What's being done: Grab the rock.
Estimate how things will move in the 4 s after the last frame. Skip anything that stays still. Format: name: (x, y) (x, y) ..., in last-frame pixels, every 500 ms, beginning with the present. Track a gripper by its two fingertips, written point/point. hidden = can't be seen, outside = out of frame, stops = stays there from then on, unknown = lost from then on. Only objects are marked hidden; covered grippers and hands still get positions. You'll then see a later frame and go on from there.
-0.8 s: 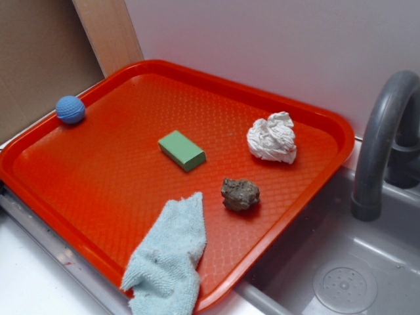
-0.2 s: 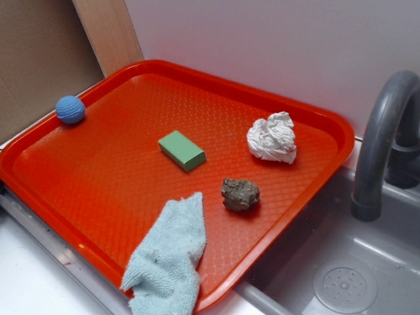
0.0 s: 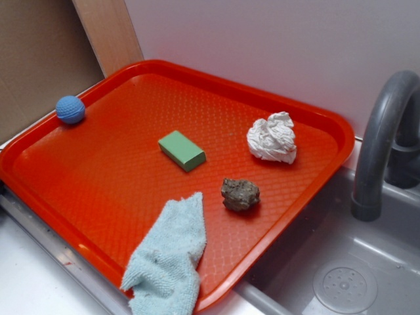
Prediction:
brown rough rock: (240, 194) (240, 194) (240, 194) (240, 194) (241, 195) (242, 195) (245, 196) (184, 123) (108, 33)
robot's right gripper: outside (79, 21)/(72, 52) (178, 71)/(165, 110) (223, 131)/(207, 173) (244, 161)/(225, 203) (253, 179)/(238, 212) (256, 181)/(243, 213) (192, 128)/(195, 150) (111, 37)/(127, 51)

